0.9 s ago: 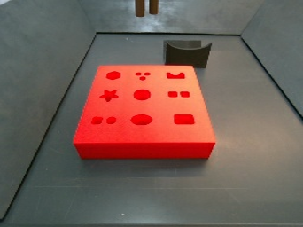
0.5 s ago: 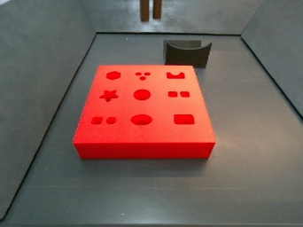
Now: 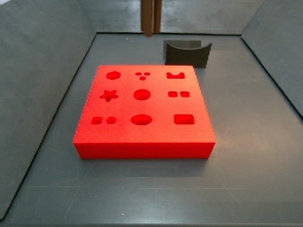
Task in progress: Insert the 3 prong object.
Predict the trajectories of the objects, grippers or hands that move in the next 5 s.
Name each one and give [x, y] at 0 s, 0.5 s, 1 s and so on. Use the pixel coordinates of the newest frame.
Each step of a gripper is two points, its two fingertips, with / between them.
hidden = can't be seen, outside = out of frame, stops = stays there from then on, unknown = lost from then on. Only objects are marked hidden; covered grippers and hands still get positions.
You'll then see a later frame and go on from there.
brown three-prong peg: [151, 15] [152, 16] [152, 26] [150, 38] [148, 52] [143, 51] [145, 52] [145, 53] [144, 53] [142, 54] [141, 63]
gripper: outside outside [161, 11]/[145, 13] [159, 26]/[142, 30] [157, 44]/[141, 47] [153, 43]/[137, 46] [154, 43]/[138, 47] [153, 44]/[138, 48] [153, 45]/[137, 48] [149, 46]/[133, 50] [148, 55]/[133, 59]

